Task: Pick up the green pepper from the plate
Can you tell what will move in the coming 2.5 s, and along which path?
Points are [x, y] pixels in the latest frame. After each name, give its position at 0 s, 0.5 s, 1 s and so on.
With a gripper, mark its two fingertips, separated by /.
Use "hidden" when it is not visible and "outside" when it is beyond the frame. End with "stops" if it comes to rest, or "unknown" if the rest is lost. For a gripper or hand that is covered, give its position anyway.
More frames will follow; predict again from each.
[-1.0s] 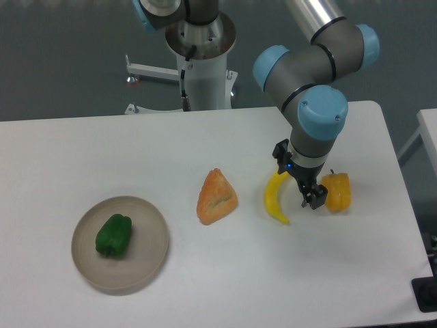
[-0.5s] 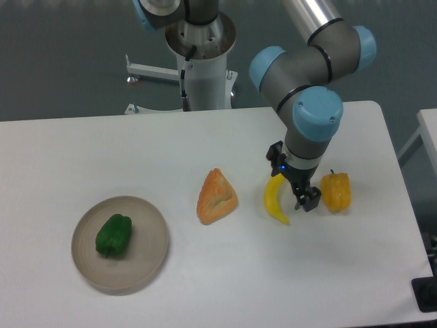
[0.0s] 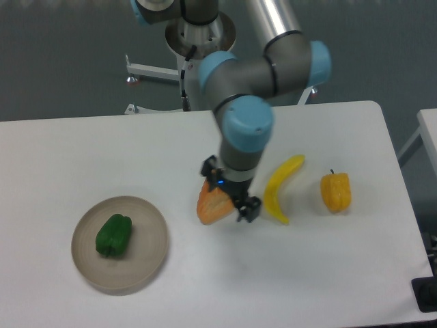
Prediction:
green pepper: [113, 236] [113, 236] [113, 236] [119, 235] [143, 233] [167, 230]
robot gripper: [218, 191]/[240, 219] [174, 207]/[200, 226] [129, 222]/[160, 233] [99, 233]/[134, 238] [125, 228]/[158, 235] [152, 222]/[182, 232]

